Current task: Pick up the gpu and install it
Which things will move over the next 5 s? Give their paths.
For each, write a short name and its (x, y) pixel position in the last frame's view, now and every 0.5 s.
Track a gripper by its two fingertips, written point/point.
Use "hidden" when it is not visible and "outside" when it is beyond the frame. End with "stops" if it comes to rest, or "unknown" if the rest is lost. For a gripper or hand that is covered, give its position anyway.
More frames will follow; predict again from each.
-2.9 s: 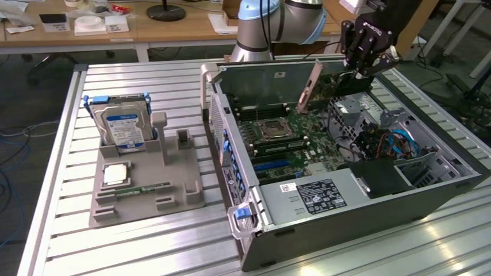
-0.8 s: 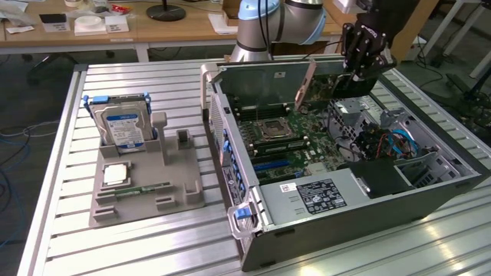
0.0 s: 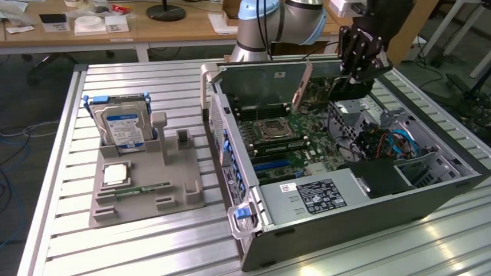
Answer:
graphics card with metal bracket: (334, 88) (334, 89) (333, 91) (331, 92) (331, 94) (324, 99) (320, 101) (320, 102) (319, 104) stops
gripper: (342, 83)/(346, 88) (343, 84)/(347, 90) (340, 85)/(344, 91) (338, 87)/(342, 93) (337, 89)/(341, 95) (332, 92)/(336, 98) (328, 95)/(332, 101) (327, 96)/(331, 102) (326, 98)/(330, 104) stops

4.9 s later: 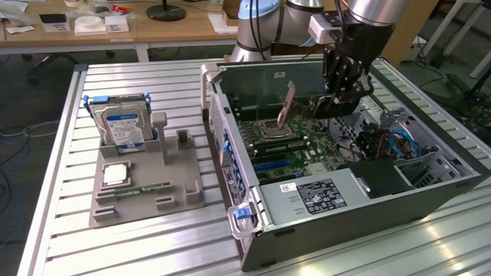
graphics card with metal bracket: (319, 107) (316, 108) (314, 110) (313, 111) (312, 113) (310, 114) stops
gripper: (327, 101)/(331, 107) (324, 104)/(327, 110) (323, 104)/(327, 110) (322, 105)/(326, 111) (320, 108)/(324, 114) (318, 110)/(321, 116) stops

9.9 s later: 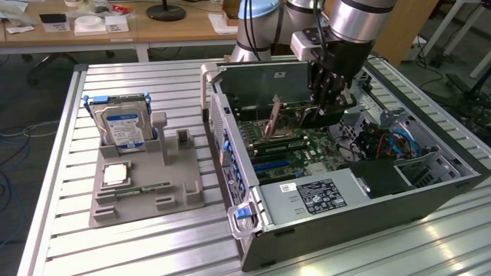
graphics card with metal bracket: (305, 118) (304, 119) (301, 120) (297, 123) (297, 124) (296, 125) (296, 128) (295, 130) (293, 131) (292, 133) (291, 135)
gripper: (313, 112)/(317, 118) (313, 113)/(317, 119) (309, 115)/(313, 121) (306, 117)/(310, 123) (306, 118)/(309, 124) (305, 120)/(308, 126) (305, 121)/(308, 128) (304, 123)/(308, 130) (302, 125)/(306, 131) (302, 126)/(305, 132) (300, 128)/(304, 135)

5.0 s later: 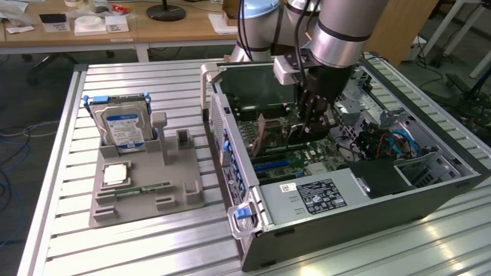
graphics card with metal bracket: (291, 135) (290, 136) (289, 138) (287, 140) (285, 142) (284, 144) (282, 146) (281, 147) stops
gripper: (300, 128)/(304, 135) (299, 130)/(302, 136) (298, 130)/(301, 137) (296, 132)/(300, 139) (294, 135)/(297, 141) (293, 136)/(296, 142) (291, 138)/(294, 145) (289, 140)/(292, 147) stops

